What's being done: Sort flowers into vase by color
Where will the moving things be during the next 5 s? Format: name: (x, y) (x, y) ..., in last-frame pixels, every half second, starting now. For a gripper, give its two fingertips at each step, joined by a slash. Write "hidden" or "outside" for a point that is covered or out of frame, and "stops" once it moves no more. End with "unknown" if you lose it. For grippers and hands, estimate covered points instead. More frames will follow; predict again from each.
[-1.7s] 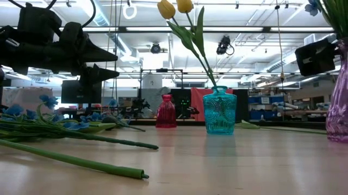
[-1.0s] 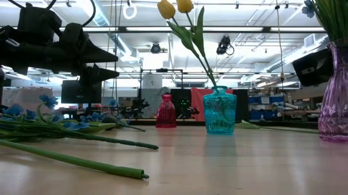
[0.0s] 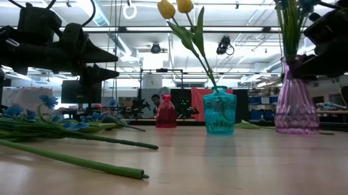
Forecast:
purple glass vase: (296, 97) (271, 94) (250, 93) (244, 100) (231, 99) (221, 100) (216, 102) (213, 104) (209, 106) stops
blue flower bouquet: (294, 37) (264, 39) (239, 42) (232, 50) (221, 52) (211, 53) (210, 56) (211, 59) (212, 62) stops
robot's left gripper: (119, 73)/(118, 59) (120, 73)/(118, 58) (120, 72)/(117, 58) (120, 72)/(117, 57) (120, 72)/(117, 57) (120, 72)/(115, 56) (119, 72)/(114, 57) (119, 75)/(113, 60) (118, 76)/(112, 60) (113, 98)/(115, 91) (106, 103)/(111, 96)
robot's right gripper: (290, 72)/(281, 76) (259, 70)/(257, 72) (244, 74)/(243, 76) (237, 73)/(237, 75) (223, 72)/(223, 74) (214, 73)/(215, 75) (203, 79)/(205, 80) (207, 85)/(209, 86) (215, 93)/(217, 95) (230, 97)/(236, 101) (245, 97)/(251, 100)

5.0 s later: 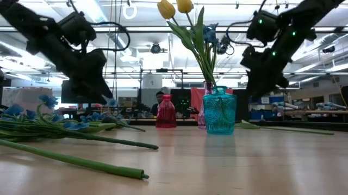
dark tulip: (71, 127) (71, 127) (71, 127) (71, 126) (73, 125) (74, 123) (95, 95) (121, 69) (136, 61) (147, 58) (157, 54)
thick green flower stem with leaves: (60, 157) (60, 157) (60, 157) (57, 156) (42, 152) (27, 147) (13, 135) (9, 129) stops
blue flower sprig: (57, 130) (57, 130) (57, 130) (56, 130) (50, 128) (43, 127) (44, 123) (50, 124) (53, 125) stops
blue flower sprig: (49, 122) (49, 122) (49, 122) (49, 122) (49, 122) (49, 121) (54, 117) (67, 119) (73, 123) stops
robot's left gripper: (106, 103)/(111, 96) (108, 102)/(111, 99) (94, 117)/(100, 109) (103, 129)/(111, 125) (106, 128)/(110, 127) (110, 125)/(111, 125) (130, 74)/(130, 73) (139, 42)/(140, 41) (149, 27)/(149, 27) (152, 25)/(152, 25) (157, 27)/(157, 26)
robot's right gripper: (245, 97)/(251, 100) (239, 72)/(243, 79) (243, 69)/(245, 75) (244, 68)/(245, 73) (244, 66)/(245, 72) (244, 66)/(246, 72) (240, 64)/(243, 70) (237, 63)/(242, 69) (235, 62)/(241, 66) (232, 61)/(239, 65) (232, 63)/(238, 67)

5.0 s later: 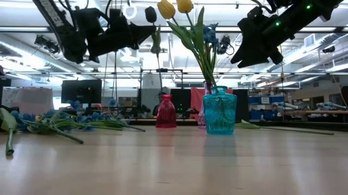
dark tulip: (157, 54) (160, 47) (162, 47) (164, 58) (166, 69) (173, 75) (181, 73) stops
dark tulip: (272, 128) (272, 128) (272, 128) (272, 128) (272, 128) (272, 128) (272, 128) (272, 128) (272, 128) (272, 122) (253, 74)
robot's left gripper: (157, 27)/(157, 26) (156, 17)/(156, 16) (156, 13)/(156, 13) (161, 28)/(161, 28) (168, 51)/(168, 50) (168, 51)/(168, 49) (162, 57)/(161, 52) (158, 74)/(160, 72) (146, 65)/(148, 62) (146, 64)/(147, 59) (145, 47)/(145, 42)
robot's right gripper: (232, 63)/(238, 67) (228, 62)/(234, 67) (228, 62)/(234, 66) (228, 62)/(234, 66) (228, 61)/(233, 66) (227, 61)/(233, 66) (236, 79)/(242, 83) (254, 120)/(261, 119) (260, 133)/(265, 132) (263, 132)/(263, 132) (242, 79)/(242, 79)

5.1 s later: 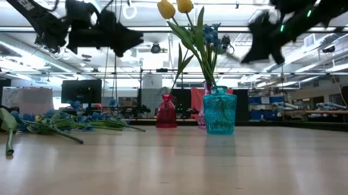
dark tulip: (249, 64) (245, 19) (247, 10) (249, 10) (224, 18) (203, 24) (190, 27) (186, 27) (182, 27) (165, 23) (151, 27)
robot's left gripper: (145, 40)/(144, 34) (144, 28)/(137, 21) (137, 27)/(127, 16) (147, 7)/outside outside outside outside outside outside outside (135, 4)/(134, 3)
robot's right gripper: (241, 61)/(241, 61) outside outside outside outside outside (172, 1)/(172, 2) (172, 2)/(172, 5) outside/(172, 11) outside/(185, 6) outside

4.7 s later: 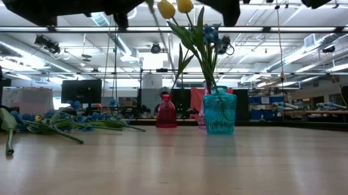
dark tulip: (156, 21) (148, 31) (140, 41) (144, 48) (147, 45) (151, 52) (156, 61) (163, 75) stops
red glass vase: (166, 112) (166, 112) (166, 112) (166, 112) (166, 112) (166, 112) (166, 112) (170, 112) (173, 112) stops
robot's left gripper: outside (131, 10)/(131, 9) (134, 24)/(134, 23) (142, 35)/(142, 34) (144, 27)/(144, 26) (143, 32)/(144, 31) (157, 48)/(157, 48) (164, 62)/(164, 62) (160, 60)/(163, 57) (149, 63)/(153, 62) (150, 59)/(152, 56)
robot's right gripper: outside outside outside/(229, 3) outside/(244, 7) (244, 0)/(244, 11) (244, 2)/(244, 12) (241, 5)/(241, 14) (240, 6)/(240, 16) (240, 6)/(240, 16) (240, 8)/(240, 17) (240, 9)/(239, 21)

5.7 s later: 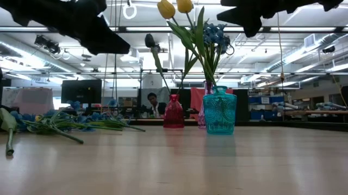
blue flower sprig: (53, 125) (53, 125) (53, 125) (53, 125) (53, 125) (60, 125) (71, 126) (80, 126) (80, 126) (79, 126) (73, 127)
blue flower sprig: (73, 123) (73, 123) (73, 123) (73, 124) (72, 125) (77, 125) (86, 124) (94, 124) stops
robot's left gripper: (129, 52)/(129, 47) (91, 91)/(93, 78) (82, 114)/(97, 104) (85, 134)/(104, 126) (87, 135)/(94, 132) (112, 125)/(113, 125) (118, 120)/(120, 118) (118, 112)/(127, 104) (99, 97)/(90, 91) (93, 125)/(77, 133) (86, 134)/(80, 136)
robot's right gripper: (222, 3)/(218, 16) (214, 25)/(211, 36) (217, 66)/(215, 69) (245, 84)/(235, 85) (248, 43)/(232, 51) (251, 42)/(234, 50) (247, 35)/(231, 45) (239, 38)/(227, 48) (234, 41)/(224, 51) (232, 38)/(224, 50) (231, 34)/(223, 46)

